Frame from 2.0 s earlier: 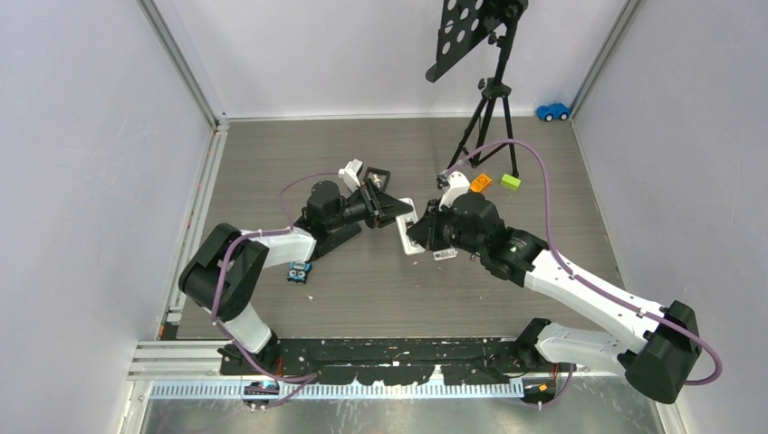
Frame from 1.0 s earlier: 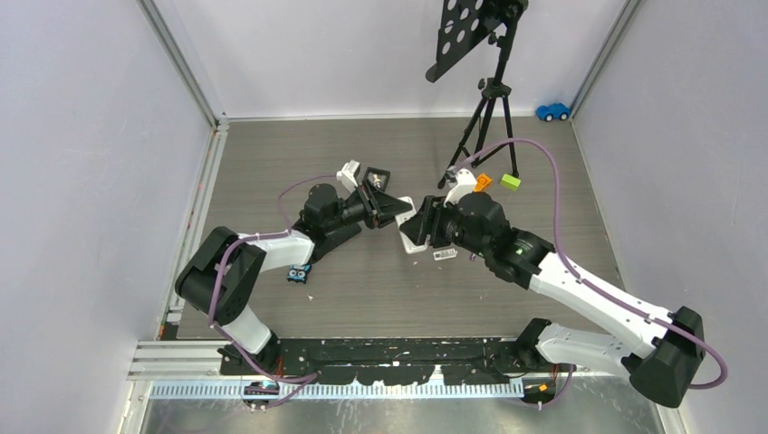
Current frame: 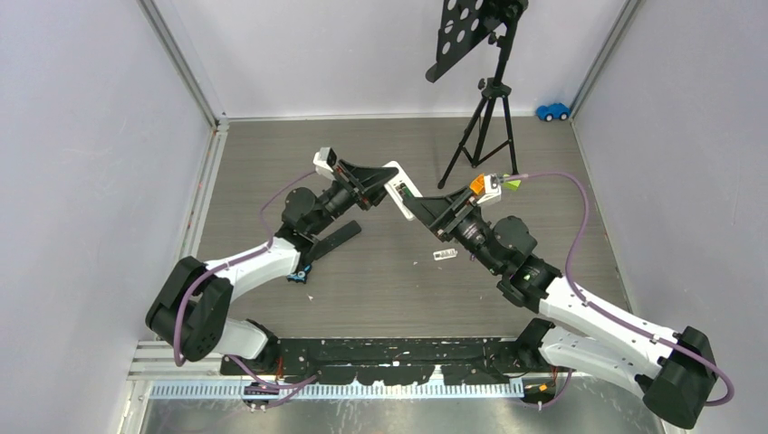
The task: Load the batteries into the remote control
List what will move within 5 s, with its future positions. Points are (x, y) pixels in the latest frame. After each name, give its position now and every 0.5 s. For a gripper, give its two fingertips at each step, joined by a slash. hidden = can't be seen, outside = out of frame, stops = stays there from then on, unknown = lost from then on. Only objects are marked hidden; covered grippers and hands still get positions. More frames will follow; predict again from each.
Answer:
white remote control: (403, 191) (402, 194) (402, 194) (403, 204) (395, 221) (394, 227) (392, 230) (391, 233) (388, 244) (378, 237) (364, 234)
robot's left gripper: (399, 173)/(397, 169) (399, 178)/(397, 173) (398, 178)/(397, 174) (399, 184)/(399, 181) (396, 203)/(397, 202) (397, 211)/(398, 210) (398, 204)/(398, 203) (394, 206)/(395, 203) (387, 229)/(387, 229) (376, 221)/(379, 221) (355, 220)/(359, 218)
robot's right gripper: (406, 199)/(413, 207) (404, 199)/(408, 205) (405, 195)/(408, 200) (409, 198)/(417, 207) (405, 217)/(416, 219) (396, 233)/(406, 232) (390, 226)/(395, 227) (383, 235)/(383, 235) (383, 254)/(382, 253) (397, 226)/(400, 227) (448, 238)/(463, 244)

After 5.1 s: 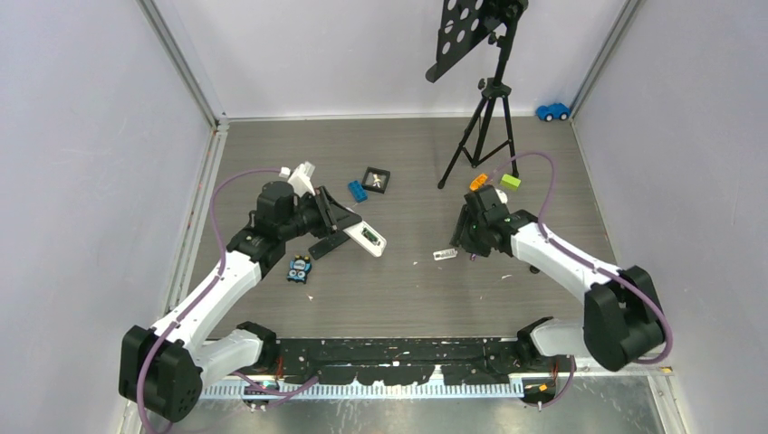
white remote control: (362, 234) (362, 235) (364, 235) (368, 231) (370, 231) (371, 231) (372, 234) (378, 243) (387, 254) (393, 263) (400, 272)
robot's left gripper: (355, 220)/(359, 218) (356, 221)/(360, 219) (357, 220)/(361, 219) (362, 218)/(366, 215) (363, 217)/(367, 215) (364, 216)/(368, 214) (364, 219)/(367, 217) (373, 230)/(376, 228) (396, 250)/(400, 247) (370, 271)/(391, 257) (348, 263)/(376, 251)
robot's right gripper: (452, 243)/(467, 249) (449, 248)/(465, 252) (447, 248)/(460, 251) (447, 250)/(458, 253) (449, 250)/(457, 251) (452, 251)/(452, 251) (449, 248)/(449, 248) (447, 250)/(457, 253) (449, 245)/(463, 250) (442, 235)/(459, 240) (417, 244)/(439, 231)

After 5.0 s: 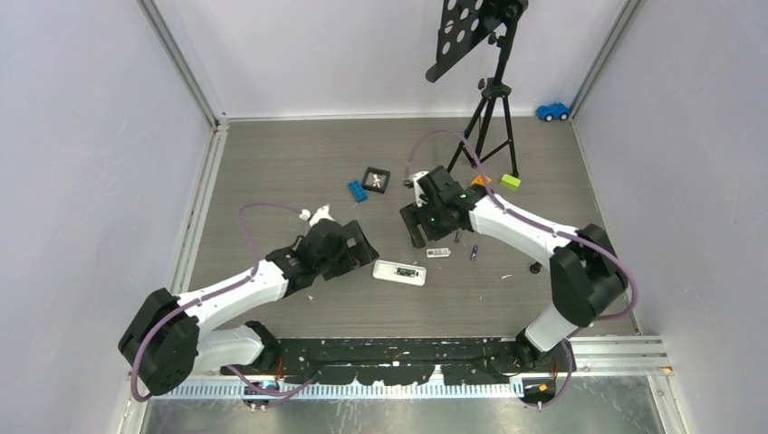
white battery cover: (438, 252) (438, 252) (438, 252) (438, 252) (438, 252) (434, 252) (410, 245) (391, 246) (390, 248) (394, 235) (395, 228)
robot's left gripper: (347, 266)/(375, 253) (345, 257)/(370, 243) (349, 258)/(373, 243) (351, 255)/(375, 240) (351, 253)/(374, 238) (353, 253)/(375, 238) (369, 246)/(386, 233) (384, 241)/(391, 233) (389, 239)/(390, 239) (389, 227)/(389, 227) (389, 220)/(389, 220)
robot's right gripper: (417, 243)/(439, 231) (434, 260)/(450, 243) (433, 258)/(446, 242) (438, 255)/(444, 248) (436, 260)/(446, 249) (436, 256)/(441, 251) (412, 249)/(416, 244) (395, 252)/(398, 246) (392, 255)/(401, 240) (399, 232)/(419, 231) (399, 220)/(405, 227)

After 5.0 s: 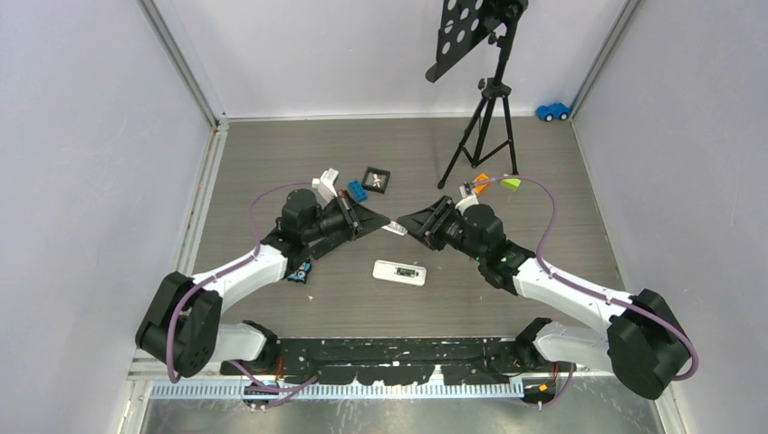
white battery cover: (395, 228) (394, 228) (395, 230) (400, 243) (404, 256) (407, 270) stops
robot's left gripper: (389, 220)/(389, 220) (388, 220)/(388, 220) (389, 218)/(389, 218) (377, 232)/(386, 223) (358, 254)/(367, 250) (357, 267)/(369, 261) (363, 266)/(371, 261) (366, 265)/(375, 261) (373, 270)/(382, 266) stops
robot's right gripper: (399, 220)/(404, 226) (396, 221)/(400, 227) (398, 225)/(399, 227) (404, 234)/(405, 234) (409, 262)/(410, 263) stops

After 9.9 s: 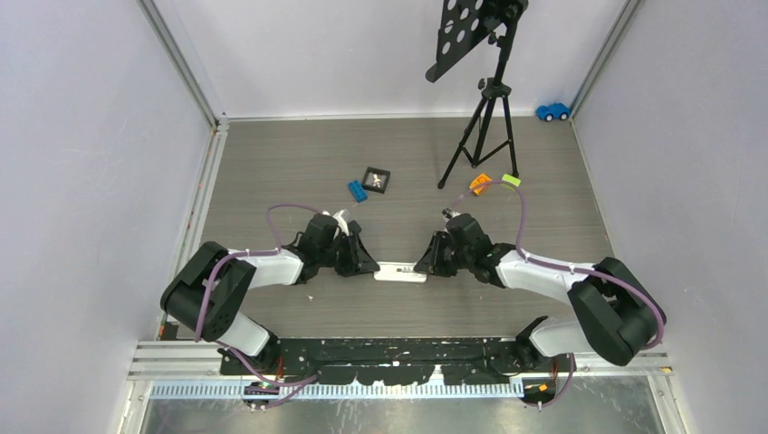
white remote control: (401, 272) (401, 272) (401, 272) (401, 272) (402, 261) (419, 204) (419, 196) stops
white battery cover: (408, 271) (409, 271) (409, 271) (409, 271) (409, 265) hidden (418, 188) stops
black remote control: (335, 240) (335, 240) (335, 240) (335, 240) (335, 240) (335, 240) (335, 240) (335, 240) (336, 241) (335, 252) (329, 259)
robot's left gripper: (373, 269)/(379, 267) (371, 268)/(378, 265) (321, 246)/(349, 237) (286, 247)/(318, 233) (290, 251)/(323, 239) (305, 253)/(336, 242) (306, 248)/(337, 237) (299, 248)/(324, 236) (297, 251)/(321, 239) (304, 255)/(328, 242) (290, 255)/(316, 240)
robot's right gripper: (416, 269)/(418, 269) (413, 267)/(416, 267) (390, 254)/(412, 242) (397, 282)/(412, 263) (399, 274)/(411, 262) (413, 204)/(429, 201) (408, 199)/(432, 197) (352, 207)/(367, 203) (332, 218)/(340, 216) (353, 258)/(360, 254) (344, 281)/(361, 266)

